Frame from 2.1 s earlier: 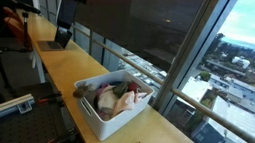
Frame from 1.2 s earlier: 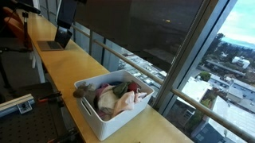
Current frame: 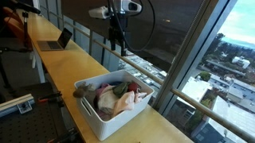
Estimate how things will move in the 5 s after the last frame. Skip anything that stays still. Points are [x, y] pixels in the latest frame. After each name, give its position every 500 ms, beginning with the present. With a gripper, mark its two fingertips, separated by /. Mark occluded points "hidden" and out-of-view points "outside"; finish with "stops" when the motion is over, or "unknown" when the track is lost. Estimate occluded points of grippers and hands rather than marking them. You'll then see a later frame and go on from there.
red plush with green leaves: [126, 88] [126, 88] [126, 88] [126, 89] [126, 90] [121, 88] [107, 74] [91, 45] [88, 52] [88, 68] [88, 78]
gripper: [123, 56]/[114, 51] [129, 79]/[121, 72] [137, 87]/[127, 80] [135, 91]/[125, 85] [135, 96]/[130, 91] [129, 96]/[127, 94] [116, 77]/[115, 75] [99, 45]/[98, 44] [92, 46]/[90, 45] [97, 52]/[92, 50] [101, 54]/[93, 49]

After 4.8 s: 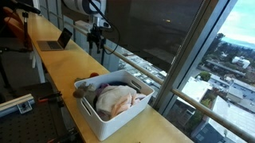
off-white towel: [112, 98] [112, 98] [112, 98] [112, 98] [110, 100] [109, 101] [106, 99] [108, 89] [109, 57] [94, 45] [85, 49]
gripper: [98, 53]/[92, 49] [107, 56]/[99, 51] [122, 71]/[113, 67] [124, 92]/[115, 86] [117, 102]/[110, 95] [113, 108]/[108, 102] [108, 98]/[107, 97] [109, 80]/[109, 80] [113, 41]/[113, 41] [93, 19]/[93, 19] [91, 32]/[89, 31]

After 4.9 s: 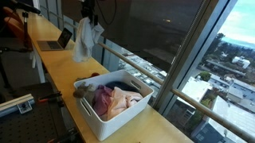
off-white towel: [86, 39] [83, 74] stops
brown plush animal: [86, 93] [86, 93] [86, 93] [86, 93] [86, 93] [88, 91] [92, 85] [97, 80] [99, 66] [96, 41] [96, 47]
gripper: [90, 28]/[89, 28] [94, 37]/[89, 35] [105, 50]/[96, 45] [100, 75]/[91, 68] [94, 89]/[86, 80] [89, 96]/[81, 87] [85, 98]/[82, 93] [88, 91]/[87, 89] [97, 53]/[95, 52] [93, 34]/[91, 34] [95, 42]/[92, 42]

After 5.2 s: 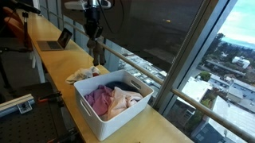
brown plush animal: [96, 50] [83, 75] [80, 74] stops
pale peach cloth: [122, 102] [122, 102] [122, 102] [122, 102] [122, 102] [122, 102] [121, 105] [119, 106] [121, 100] [121, 91] [110, 74]
gripper: [95, 45]/[93, 44] [99, 47]/[92, 45] [106, 50]/[96, 47] [118, 60]/[108, 55] [126, 69]/[116, 65] [126, 91]/[116, 85] [124, 108]/[115, 99] [117, 112]/[108, 104] [117, 104]/[113, 101] [129, 80]/[126, 79] [127, 40]/[125, 40]

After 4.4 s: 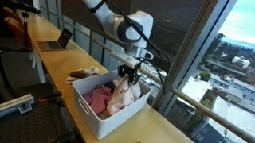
pale peach cloth: [123, 95] [112, 77] [101, 59] [92, 47] [91, 63] [90, 71] stops
gripper: [126, 87]/[124, 85] [131, 48]/[128, 48] [106, 25]/[103, 24] [94, 36]/[92, 36] [96, 42]/[89, 41] [113, 46]/[101, 44] [130, 64]/[117, 60] [131, 82]/[118, 78] [125, 97]/[114, 92] [121, 107]/[110, 102] [119, 103]/[114, 101]

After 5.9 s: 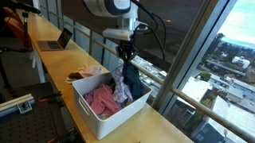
dark navy garment: [129, 81] [114, 51] [98, 24] [89, 18] [82, 19] [93, 27] [92, 61] [92, 66] stops
blue plaid shirt: [122, 87] [115, 67] [105, 51] [93, 46] [82, 42] [86, 44] [84, 64] [84, 67] stops
gripper: [128, 66]/[126, 66] [115, 28]/[113, 28] outside outside outside [94, 2]/[91, 2] [100, 4]/[91, 5] [116, 21]/[103, 20] [126, 57]/[112, 53] [118, 86]/[106, 80] [117, 102]/[104, 96]

